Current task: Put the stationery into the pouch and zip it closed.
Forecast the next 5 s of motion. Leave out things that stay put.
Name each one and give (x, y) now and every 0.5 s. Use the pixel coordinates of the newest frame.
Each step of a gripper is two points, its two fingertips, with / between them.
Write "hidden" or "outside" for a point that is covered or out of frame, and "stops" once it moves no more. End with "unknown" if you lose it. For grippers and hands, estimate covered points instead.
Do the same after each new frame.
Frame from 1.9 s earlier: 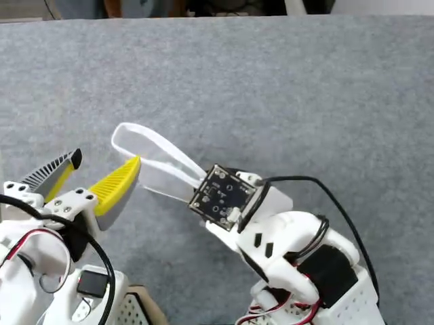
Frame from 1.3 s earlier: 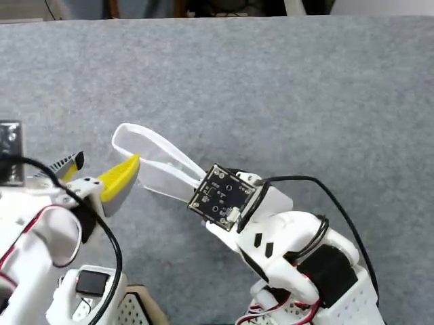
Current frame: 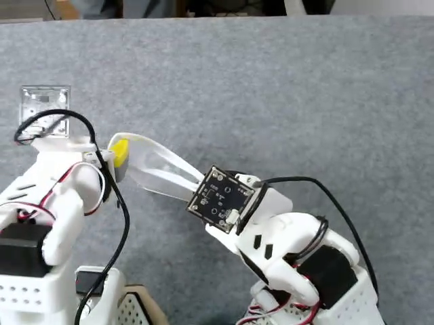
translucent zip pouch: (161, 169) (162, 167) (164, 163) (164, 162) (164, 163) (164, 163) (163, 165) (165, 165) (171, 168) (177, 171) (178, 173)
blue marker: hidden hidden (182, 166) (181, 163) (182, 165) (182, 166) (181, 168) (182, 169) (188, 174) (193, 178) (194, 182)
beige pen: hidden hidden (164, 163) (164, 160) (164, 162) (164, 163) (163, 164) (165, 165) (170, 166) (176, 168) (176, 170)
left gripper: (64, 141)/(126, 139) (106, 141)/(111, 140) (103, 141)/(108, 140) (103, 141)/(108, 140) (103, 141)/(108, 140) (103, 141)/(108, 140) (102, 142)/(108, 141) (102, 140)/(111, 140) (99, 135)/(126, 136) (96, 130)/(141, 133) (95, 129)/(144, 132)
right gripper: (199, 183)/(204, 177) (200, 185)/(209, 168) (205, 187)/(220, 160) (210, 180)/(219, 165) (214, 183)/(223, 166) (216, 181)/(232, 164) (212, 178)/(224, 167) (214, 180)/(226, 169) (222, 185)/(233, 172) (229, 191)/(239, 176) (235, 196)/(241, 183)

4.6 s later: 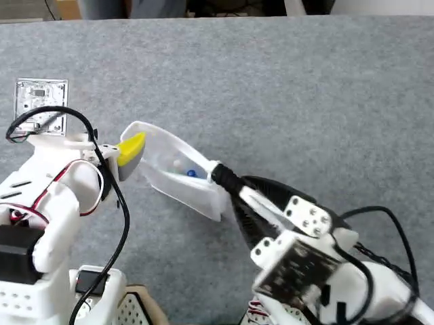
translucent zip pouch: (178, 171) (174, 176) (157, 189) (157, 188) (154, 187) (151, 183) (149, 180) (149, 180) (152, 177) (156, 177) (183, 229)
blue marker: (195, 179) (194, 182) hidden hidden hidden hidden hidden hidden (169, 185) (173, 185) hidden
beige pen: (177, 168) (171, 173) (148, 187) (147, 186) (146, 186) (145, 182) (145, 180) (146, 179) (149, 177) (154, 177) (172, 223)
left gripper: (95, 129)/(144, 132) (95, 131)/(137, 133) (97, 135)/(104, 134) (93, 134)/(99, 133) (92, 133)/(97, 132) (86, 133)/(91, 131) stops
right gripper: (231, 192)/(241, 177) (234, 198)/(239, 185) (230, 208)/(234, 191) (226, 213)/(233, 192) (217, 230)/(232, 194) (229, 216)/(248, 180) (238, 209)/(260, 172) (240, 220)/(260, 183) (245, 223)/(267, 184) (256, 226)/(281, 184) (266, 230)/(279, 208)

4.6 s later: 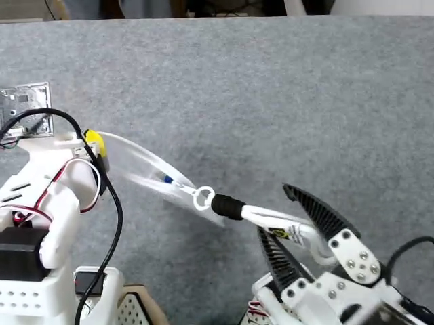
translucent zip pouch: (157, 177) (190, 242) (191, 232) (193, 189) (237, 135) (281, 112) (248, 141) (242, 146) (236, 153) (233, 157) (231, 160)
blue marker: (174, 186) hidden hidden (215, 197) (218, 179) hidden (231, 158) (220, 156) hidden hidden hidden
beige pen: (155, 177) (176, 234) (179, 227) (194, 197) (205, 196) hidden (244, 161) (234, 161) hidden hidden hidden
green and white stationery item: hidden hidden hidden (183, 200) (179, 202) hidden (256, 170) (249, 165) (244, 169) hidden hidden
left gripper: (84, 131)/(89, 129) (83, 131)/(89, 129) (83, 130)/(93, 129) (80, 127)/(109, 127) (79, 127)/(111, 128) (81, 133)/(113, 135) (100, 142)/(137, 150) (139, 141)/(189, 162) (167, 143)/(211, 176) (180, 143)/(219, 180) (184, 141)/(219, 179)
right gripper: (258, 226)/(283, 184) (268, 231)/(277, 214) (260, 215)/(268, 199) (236, 132)/(244, 119) (278, 54)/(287, 43) (304, 31)/(313, 21) (276, 61)/(285, 50) (252, 86)/(262, 75) (255, 103)/(264, 93) (251, 115)/(259, 104) (242, 122)/(250, 112)

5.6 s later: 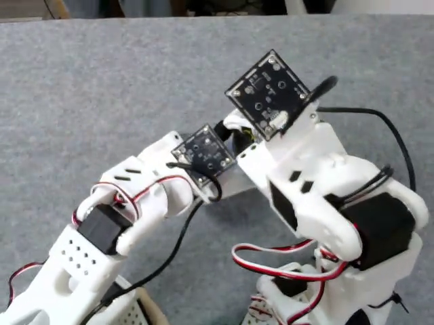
translucent zip pouch: (229, 162) (229, 160) (225, 159) (221, 159) (214, 162) (212, 162) (239, 164) (274, 166) (300, 166) (291, 156) (275, 148)
blue marker: hidden hidden hidden hidden hidden (207, 176) hidden hidden hidden (335, 144) (323, 138)
beige pen: hidden hidden hidden hidden hidden hidden hidden hidden hidden (288, 167) (280, 162)
left gripper: (189, 139)/(218, 177) (190, 146)/(216, 173) (201, 163)/(211, 172) (202, 166)/(208, 170) (197, 167)/(203, 171) (192, 172)/(198, 176) (184, 171)/(190, 175) (176, 170)/(183, 173) (170, 168)/(176, 172) (170, 168)/(177, 171) (165, 161)/(177, 167)
right gripper: (231, 131)/(239, 122) (242, 116)/(251, 108) (267, 107)/(275, 100) (280, 96)/(288, 90) (295, 58)/(302, 52) (337, 33)/(345, 29) (373, 41)/(379, 37) (405, 56)/(409, 52) (428, 61)/(431, 57) (412, 29)/(419, 25) (367, 8)/(375, 5)

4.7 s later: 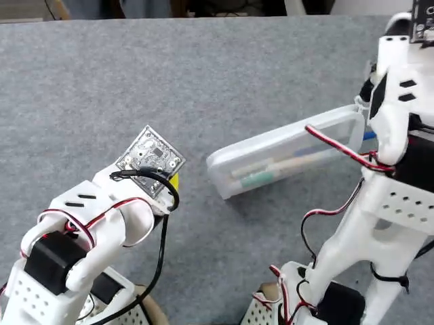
translucent zip pouch: (287, 152) (264, 145) (255, 156) (248, 178) (244, 188) (230, 172) (216, 155) (225, 141) (242, 138) (235, 144) (226, 150)
blue marker: (335, 144) (312, 132) (308, 152) (305, 177) hidden hidden hidden (218, 98) (284, 99) (275, 105) (261, 104)
beige pen: (288, 167) (273, 159) (254, 169) (244, 177) hidden hidden hidden (224, 157) (238, 160) (234, 162) (226, 167)
green and white stationery item: (258, 179) (245, 180) (236, 185) (233, 189) hidden hidden hidden (236, 182) (238, 179) (235, 182) (231, 184)
left gripper: (170, 167)/(178, 171) (161, 155)/(176, 163) (149, 141)/(203, 182) (158, 141)/(209, 181) (178, 148)/(216, 190) (178, 148)/(216, 190) (178, 148)/(217, 190) (172, 144)/(211, 184) (161, 133)/(208, 174) (163, 120)/(216, 167) (177, 111)/(226, 158)
right gripper: (405, 14)/(413, 9) (335, 3)/(342, 1) (276, 13)/(283, 6) (228, 27)/(235, 20) (212, 23)/(219, 17) (223, 14)/(230, 10) (234, 5)/(242, 4) (251, 1)/(259, 0) (262, 4)/(269, 0) (254, 20)/(261, 15) (251, 42)/(260, 36)

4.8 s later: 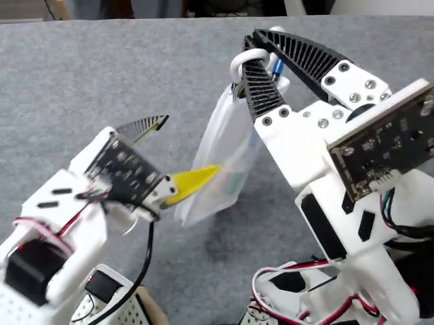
translucent zip pouch: (229, 148) (223, 153) (216, 159) (209, 162) (197, 162) (180, 167) (169, 174) (162, 169) (159, 158) (155, 141) (151, 130)
blue marker: (265, 107) (257, 101) (245, 99) (233, 102) (223, 100) (208, 108) (197, 118) (189, 106) (185, 91) (177, 73) (170, 60)
beige pen: (229, 164) (223, 171) (216, 178) (209, 179) (198, 181) hidden hidden hidden hidden hidden hidden
green and white stationery item: (232, 183) (231, 185) (229, 188) (226, 189) (215, 187) (194, 194) (177, 202) (173, 194) (172, 183) (169, 168) (165, 158)
left gripper: (169, 116)/(221, 165) (186, 106)/(232, 151) (200, 99)/(241, 139) (207, 107)/(231, 131) (207, 119)/(217, 128) (195, 137)/(201, 142) (180, 147)/(187, 152) (176, 130)/(183, 135) (177, 112)/(183, 116) (172, 86)/(178, 90) (165, 71)/(172, 75)
right gripper: (247, 37)/(256, 31) (256, 48)/(264, 41) (264, 58)/(273, 51) (264, 60)/(273, 53) (264, 61)/(274, 54) (282, 54)/(295, 45) (301, 48)/(370, 48) (290, 95)/(433, 92) (260, 151)/(390, 104) (238, 187)/(336, 121) (233, 204)/(312, 142)

